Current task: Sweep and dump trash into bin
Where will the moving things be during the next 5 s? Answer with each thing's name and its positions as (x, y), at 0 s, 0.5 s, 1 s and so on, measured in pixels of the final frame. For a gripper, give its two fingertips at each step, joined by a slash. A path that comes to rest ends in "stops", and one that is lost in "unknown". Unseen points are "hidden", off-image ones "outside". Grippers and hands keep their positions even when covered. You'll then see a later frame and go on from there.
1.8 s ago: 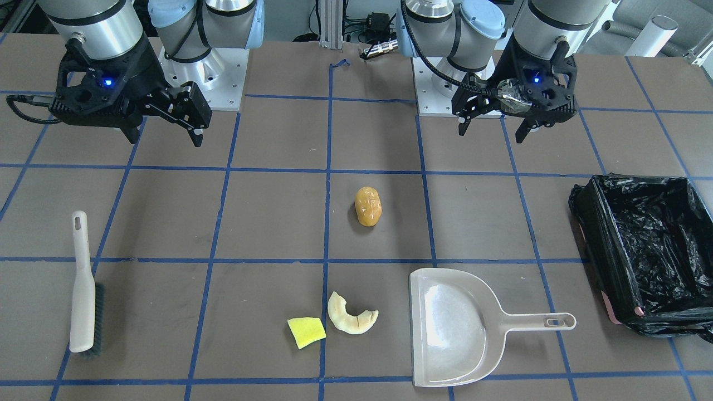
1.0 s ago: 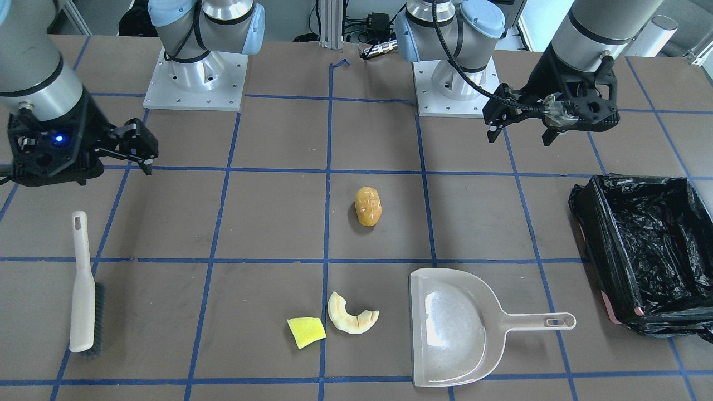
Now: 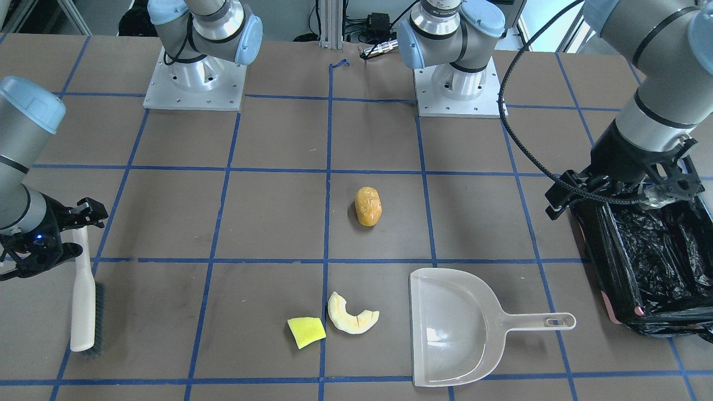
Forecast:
white hand brush: (85, 292) (85, 292) (87, 292) (95, 293) (85, 295) (115, 293) (182, 286) (242, 285) (293, 294) (333, 300) (357, 303)
yellow sponge piece: (306, 332) (306, 332) (306, 332) (306, 332) (306, 332) (306, 332) (306, 332) (314, 334) (334, 339) (355, 345) (378, 351)
pale curved melon slice: (351, 317) (351, 317) (351, 317) (351, 317) (351, 317) (351, 317) (351, 317) (353, 317) (357, 317) (369, 319) (389, 325)
robot's left gripper: (593, 204)/(551, 216) (571, 217)/(557, 251) (558, 251)/(565, 291) (549, 283)/(563, 322) (536, 298)/(553, 341) (527, 307)/(543, 349) (522, 302)/(535, 342) (523, 313)/(528, 329) (531, 315)/(536, 331) (527, 319)/(530, 334) (522, 319)/(524, 335)
robot's right gripper: (101, 225)/(58, 243) (107, 226)/(70, 242) (101, 230)/(76, 240) (97, 232)/(76, 240) (88, 236)/(74, 240) (126, 232)/(112, 232) (206, 225)/(193, 223) (268, 220)/(256, 218) (315, 229)/(303, 228) (347, 234)/(336, 233) (367, 232)/(355, 231)

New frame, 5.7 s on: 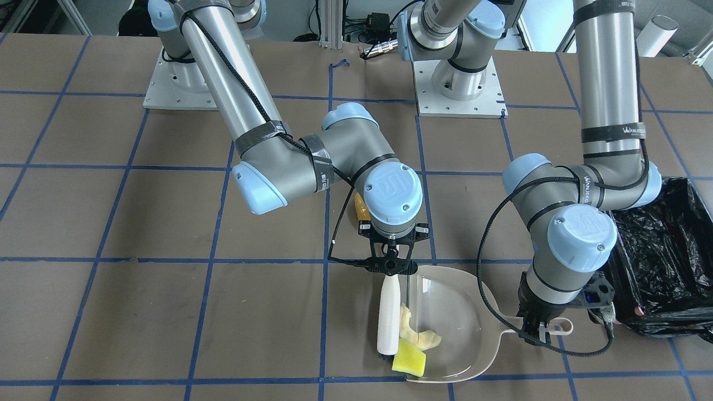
white hand brush: (390, 305) (406, 303) (419, 299) (378, 256) (338, 214) (312, 178) (322, 163) (335, 164) (356, 180) (378, 195) (385, 205)
beige dustpan: (463, 324) (463, 324) (464, 323) (465, 306) (467, 288) (464, 264) (452, 229) (448, 223) stops
yellow sponge piece: (409, 359) (426, 359) (442, 359) (443, 339) (444, 319) (442, 292) (434, 256) stops
pale curved melon slice: (417, 333) (437, 326) (457, 319) (458, 302) (460, 285) (458, 261) (448, 228) (443, 222) stops
orange-brown potato: (368, 206) (368, 206) (368, 206) (368, 206) (368, 206) (368, 206) (368, 206) (369, 207) (387, 218) (404, 229) (413, 237)
robot's left gripper: (521, 319)/(524, 335) (522, 320)/(524, 335) (522, 320)/(524, 335) (524, 318)/(527, 334) (533, 296)/(535, 311) (518, 252)/(519, 265) (503, 222)/(504, 235) (497, 214)/(499, 226) stops
robot's right gripper: (401, 237)/(389, 237) (420, 235)/(409, 235) (424, 231)/(412, 231) (379, 203)/(367, 203) (336, 147)/(324, 146) (327, 113)/(317, 110) (343, 110)/(333, 107) (366, 114)/(356, 111) (381, 127)/(372, 124) (398, 142)/(388, 139) (415, 157)/(405, 155)

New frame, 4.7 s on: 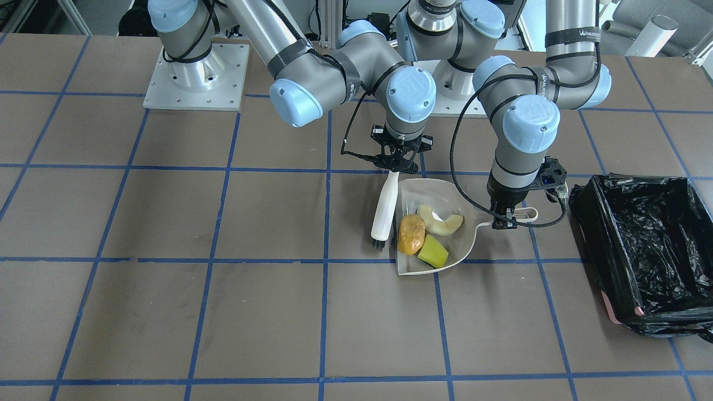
white hand brush: (387, 202) (385, 207) (383, 213) (355, 223) (244, 248) (186, 260) (138, 269) (89, 278) (80, 281) stops
beige dustpan: (446, 224) (446, 224) (446, 225) (446, 227) (449, 237) (499, 234) (558, 229) (617, 224) (656, 212) (682, 210) (705, 211)
yellow sponge piece: (432, 252) (437, 250) (441, 249) (445, 250) (447, 263) (503, 261) (567, 256) (632, 250) (672, 236) (693, 232) (709, 232)
pale curved melon slice: (440, 223) (440, 222) (440, 222) (440, 224) (442, 236) (490, 231) (546, 224) (602, 217) (644, 205) (670, 203) (690, 205)
orange-brown potato: (411, 234) (414, 239) (418, 244) (420, 251) (422, 264) (478, 261) (542, 255) (607, 249) (646, 234) (668, 230) (686, 231)
robot's left gripper: (494, 215)/(496, 227) (494, 215)/(496, 227) (495, 215)/(497, 228) (496, 217)/(498, 229) (504, 231)/(507, 244) (550, 235)/(556, 250) (609, 235)/(619, 250) (675, 219)/(686, 232) outside outside outside
robot's right gripper: (405, 149)/(395, 147) (417, 159)/(406, 158) (398, 160)/(388, 159) (346, 160)/(334, 160) (245, 179)/(232, 178) (136, 201)/(122, 199) (95, 221)/(80, 220) (100, 224)/(87, 223) (101, 226)/(88, 226) stops

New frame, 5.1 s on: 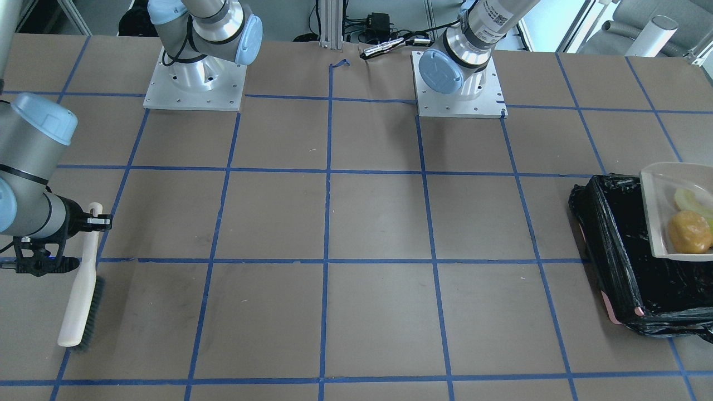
beige dustpan: (711, 212) (712, 218) (712, 224) (712, 231) hidden hidden hidden hidden (712, 251) (658, 251) (601, 251)
yellow sponge piece: (712, 232) (705, 236) (697, 241) (702, 240) (707, 241) (710, 243) (703, 252) (692, 264) (681, 275) stops
pale curved melon slice: (695, 205) (691, 210) (687, 215) (642, 234) (624, 243) stops
orange-brown potato: (690, 232) (668, 256) (647, 281) (643, 286) stops
robot's right gripper: (105, 228)/(91, 228) (108, 229)/(87, 229) (108, 233)/(74, 232) (83, 204)/(27, 203) (105, 153)/(41, 151) (182, 128)/(120, 127) (194, 129)/(133, 126) (196, 132)/(136, 129) (201, 132)/(141, 130) stops

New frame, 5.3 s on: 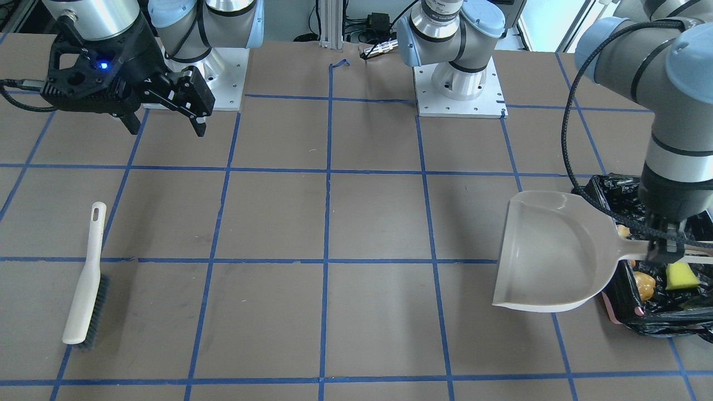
beige dustpan: (573, 251) (526, 271) (479, 291) (456, 305) (456, 313) (459, 318) (463, 320) (467, 321) stops
robot's left gripper: (654, 248)/(655, 265) (584, 267)/(587, 283) (532, 290)/(535, 306) (515, 303)/(516, 319) (514, 312)/(515, 328) (518, 316)/(519, 332) (530, 318)/(531, 334) (530, 319)/(531, 335) (530, 318)/(532, 335) (533, 308)/(538, 340) (552, 291)/(551, 333)

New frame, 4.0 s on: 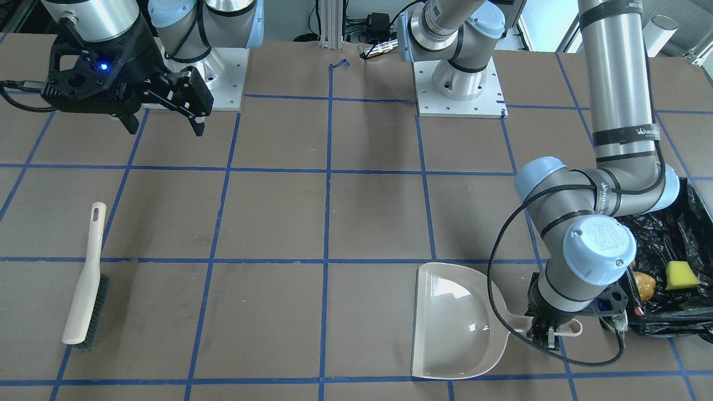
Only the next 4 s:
robot's left gripper: (530, 318)/(532, 335) (533, 308)/(538, 340) (553, 291)/(552, 333) (576, 252)/(554, 289) (566, 230)/(530, 256) (563, 213)/(518, 226) (552, 183)/(504, 190) (527, 171)/(480, 178) (514, 163)/(466, 168)

